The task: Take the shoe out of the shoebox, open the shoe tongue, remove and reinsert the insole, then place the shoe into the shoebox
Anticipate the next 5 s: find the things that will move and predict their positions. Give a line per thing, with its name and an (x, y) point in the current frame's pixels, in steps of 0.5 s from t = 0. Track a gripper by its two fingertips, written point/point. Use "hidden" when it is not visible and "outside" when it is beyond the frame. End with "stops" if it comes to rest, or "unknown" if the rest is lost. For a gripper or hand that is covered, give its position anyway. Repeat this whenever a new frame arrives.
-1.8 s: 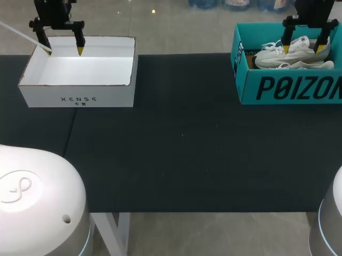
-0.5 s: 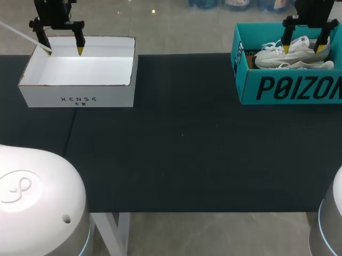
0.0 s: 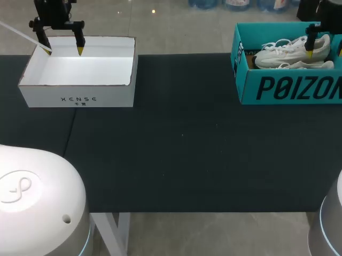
white sneaker: (290, 78) (290, 78) (290, 78) (290, 78) (291, 78) (294, 72) (297, 55) (296, 39) (276, 74) (257, 110) (240, 127)
dark blue insole: hidden hidden hidden hidden hidden hidden hidden hidden hidden (251, 124) (240, 129)
robot's right gripper: (310, 58)/(336, 56) (314, 58)/(339, 56) (319, 63)/outside (320, 71)/outside (324, 71)/(335, 71) (334, 66)/(336, 66) (338, 41)/(340, 41) outside (328, 51)/(331, 51) (302, 99)/(305, 99) (294, 111)/(296, 111)

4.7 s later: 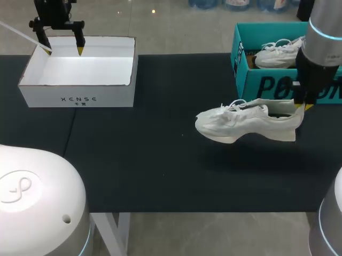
white sneaker: (251, 121) (233, 131) (216, 140) (207, 148) (206, 151) stops
dark blue insole: (251, 124) (233, 133) (216, 142) (207, 150) (206, 153) stops
robot's right gripper: (299, 108)/(301, 108) (283, 116)/(286, 116) (262, 130)/(265, 130) (251, 139)/(253, 139) (248, 143)/(252, 144) (244, 130)/(269, 130) (257, 138)/(281, 126) (259, 142)/(279, 125) (264, 154)/(274, 131) (277, 159)/(272, 133) (284, 159)/(271, 133)

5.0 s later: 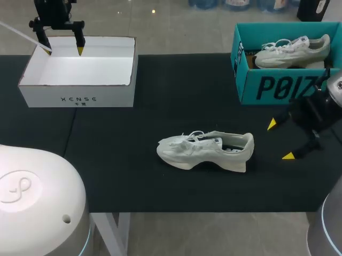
white sneaker: (206, 151) (206, 151) (206, 151) (206, 151) (206, 151) (205, 151) (204, 151) (202, 150) (201, 150) (198, 149) (196, 148)
dark blue insole: (206, 153) (206, 153) (206, 153) (206, 153) (206, 153) (205, 153) (204, 152) (202, 152) (201, 152) (198, 151) (196, 150)
robot's right gripper: (284, 159)/(271, 133) (280, 160)/(272, 135) (281, 169)/(275, 144) (269, 169)/(264, 144) (256, 167)/(250, 143) (248, 164)/(243, 141) (244, 163)/(239, 141) (243, 163)/(238, 141) (241, 165)/(237, 143) (238, 163)/(235, 142) (236, 163)/(233, 143)

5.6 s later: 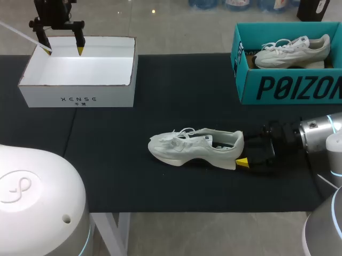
robot's left gripper: (52, 54)/(80, 54) (52, 54)/(80, 54) (52, 54)/(80, 54) (52, 54)/(80, 54) (87, 64)/(115, 64) (142, 91)/(170, 92) (148, 94)/(176, 96) (164, 112)/(193, 116) (180, 133)/(209, 138) (191, 138)/(217, 144) (195, 140)/(214, 146)

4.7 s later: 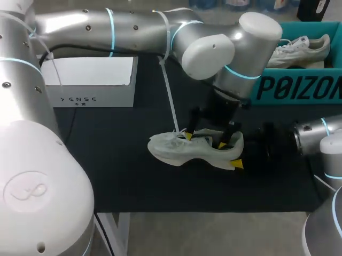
robot's left gripper: (192, 140)/(217, 147) (198, 140)/(210, 143) (196, 130)/(197, 130) (181, 129)/(181, 129) (179, 132)/(198, 132) (184, 131)/(185, 131) (169, 139)/(169, 138) (169, 129)/(179, 128) (173, 102)/(200, 109) (180, 97)/(200, 113) (188, 99)/(200, 121)

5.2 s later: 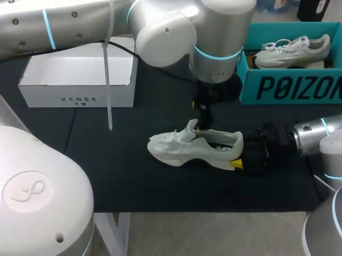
dark blue insole: (196, 150) (196, 150) (196, 150) (196, 150) (196, 150) (196, 150) (196, 150) (196, 149) (198, 145) (201, 142) (204, 138)
robot's left gripper: (196, 109)/(201, 129) (204, 130)/(204, 132) (205, 137)/(205, 137) (207, 145)/(207, 145) (206, 148)/(206, 149) (206, 144)/(205, 153) (207, 155)/(207, 157) (205, 148)/(205, 149) (207, 141)/(207, 141) (205, 137)/(205, 137) (213, 137)/(213, 138)

